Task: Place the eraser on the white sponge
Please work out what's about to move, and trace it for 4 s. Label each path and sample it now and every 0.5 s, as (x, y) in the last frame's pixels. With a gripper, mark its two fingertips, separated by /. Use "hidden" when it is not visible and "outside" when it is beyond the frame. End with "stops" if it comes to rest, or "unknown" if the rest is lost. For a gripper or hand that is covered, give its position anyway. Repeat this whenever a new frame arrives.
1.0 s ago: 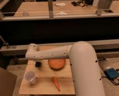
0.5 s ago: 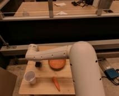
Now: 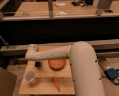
robot gripper: (36, 65)/(40, 63) (36, 66)/(40, 63) (34, 66)/(41, 62) (32, 67)/(41, 61) (31, 67)/(42, 60) (32, 68)/(43, 60) stops

